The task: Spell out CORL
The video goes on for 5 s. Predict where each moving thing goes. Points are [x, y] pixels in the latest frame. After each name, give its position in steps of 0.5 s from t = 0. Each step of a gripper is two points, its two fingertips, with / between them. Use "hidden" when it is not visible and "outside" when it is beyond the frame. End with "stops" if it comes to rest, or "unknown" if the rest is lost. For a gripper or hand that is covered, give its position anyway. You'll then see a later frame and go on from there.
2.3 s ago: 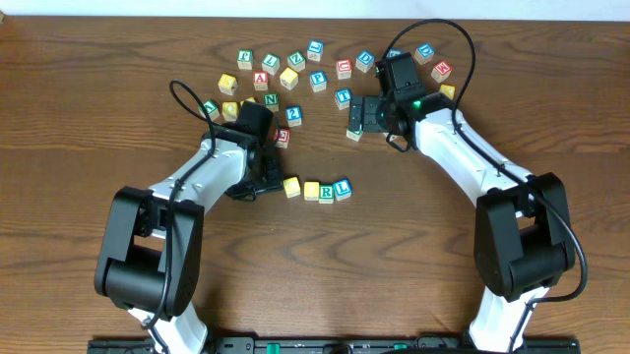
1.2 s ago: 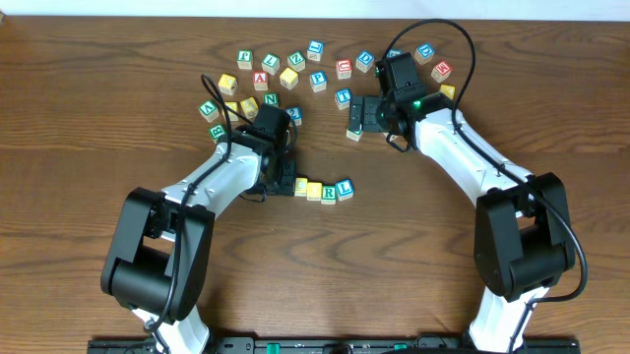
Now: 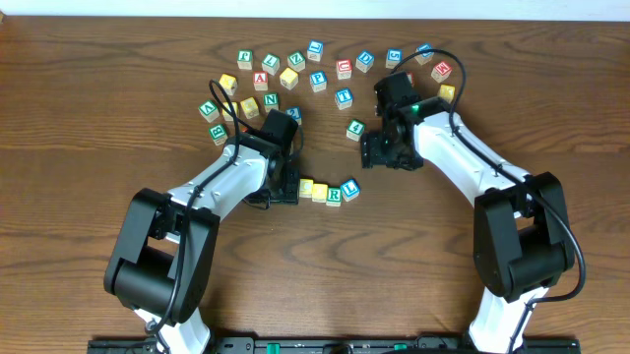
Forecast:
robot's right gripper: [364, 160]/[396, 160] [378, 177]/[390, 177] [370, 187]/[384, 186] [358, 168]/[372, 166] [346, 162]/[358, 162] [340, 174]/[353, 174] [344, 180]/[356, 180] [348, 181]/[360, 181] [358, 171]/[378, 174] [367, 183]/[386, 185] [360, 194]/[379, 193]

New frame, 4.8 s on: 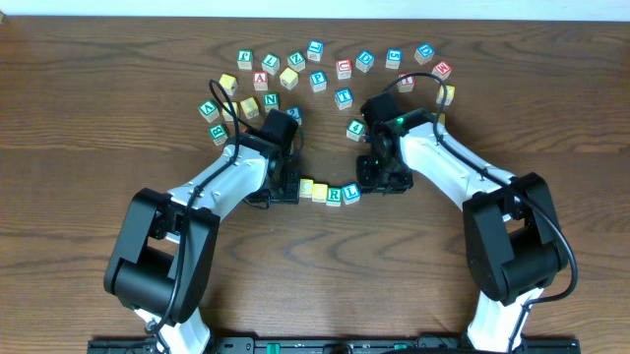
robot's left gripper: [271, 194]/[293, 196] [271, 195]/[293, 197] [271, 201]/[293, 202] [257, 192]/[281, 193] [199, 158]/[225, 153] [193, 159]/[219, 154] [193, 160]/[220, 155] stops
robot's right gripper: [361, 190]/[380, 191] [357, 194]/[376, 195] [356, 191]/[374, 191] [357, 178]/[377, 178] [339, 186]/[353, 183] [321, 208]/[331, 206] [320, 214]/[332, 212] [319, 210]/[331, 208] stops

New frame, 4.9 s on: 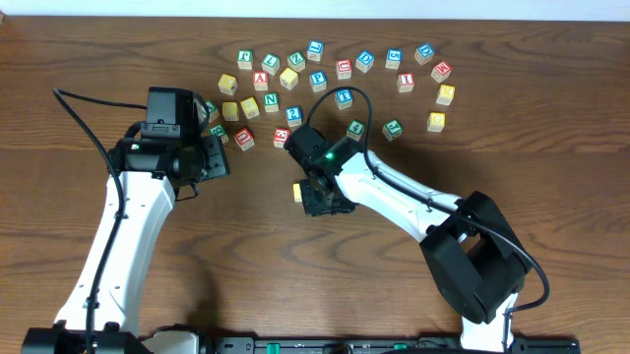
robot's right gripper: [317, 207]/[331, 205] [315, 205]/[329, 203] [315, 205]/[329, 203] [315, 205]/[329, 202] [327, 200]/[344, 197] [348, 207]/[355, 206] [346, 210]/[350, 209] [346, 207]/[346, 207] [346, 206]/[346, 206] stops

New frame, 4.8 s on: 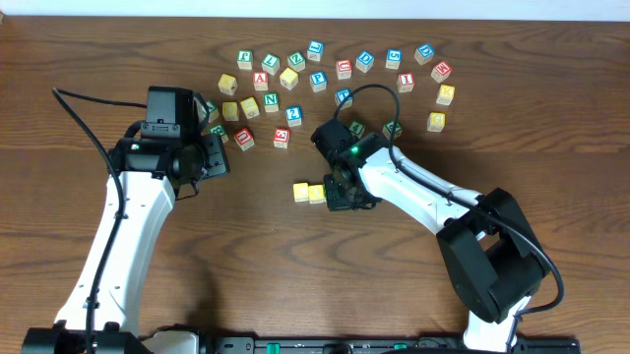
robot's right gripper: [347, 201]/[347, 201] [346, 201]/[346, 201] [320, 154]/[324, 153] [298, 140]/[300, 139] [294, 145]/[295, 145] [301, 165]/[301, 165] [298, 175]/[298, 175] stops

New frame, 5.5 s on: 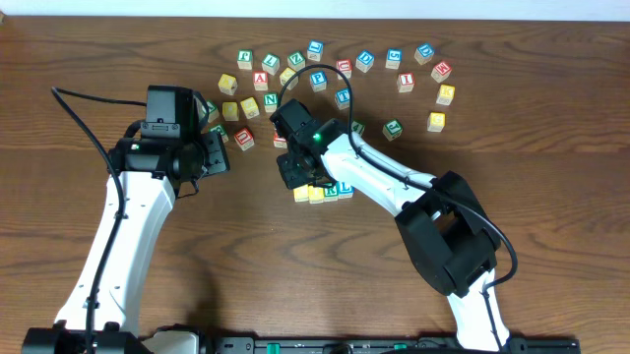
robot's left gripper: [196, 158]/[222, 153] [194, 157]/[220, 152] [194, 157]/[219, 152] [194, 157]/[219, 152] [194, 157]/[219, 152] [194, 157]/[220, 152] [194, 157]/[220, 152] [186, 154]/[212, 147] [153, 158]/[179, 148] stops
robot's right gripper: [296, 174]/[297, 174] [293, 171]/[294, 171] [296, 174]/[297, 173] [296, 174]/[298, 174] [299, 177]/[299, 177] [300, 178]/[300, 178] [300, 180]/[300, 180] [287, 174]/[290, 173] [268, 184]/[273, 181] [268, 189]/[273, 186] [280, 191]/[284, 190]

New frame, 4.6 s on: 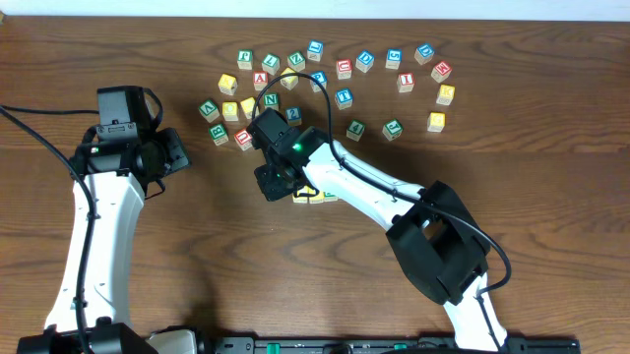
robot's left gripper: [154, 160]/[179, 150] [154, 163]/[180, 153] [154, 163]/[180, 153] [154, 163]/[180, 153] [154, 163]/[180, 153] [154, 163]/[180, 153] [154, 163]/[180, 153] [143, 173]/[192, 154] stops
robot's right gripper: [271, 189]/[276, 187] [281, 191]/[284, 190] [284, 194]/[287, 192] [285, 193]/[288, 192] [289, 192]/[293, 190] [287, 188]/[293, 186] [323, 132]/[337, 129] [393, 130]/[424, 129] [407, 124]/[466, 125] [432, 149]/[497, 150] [493, 122]/[560, 136]

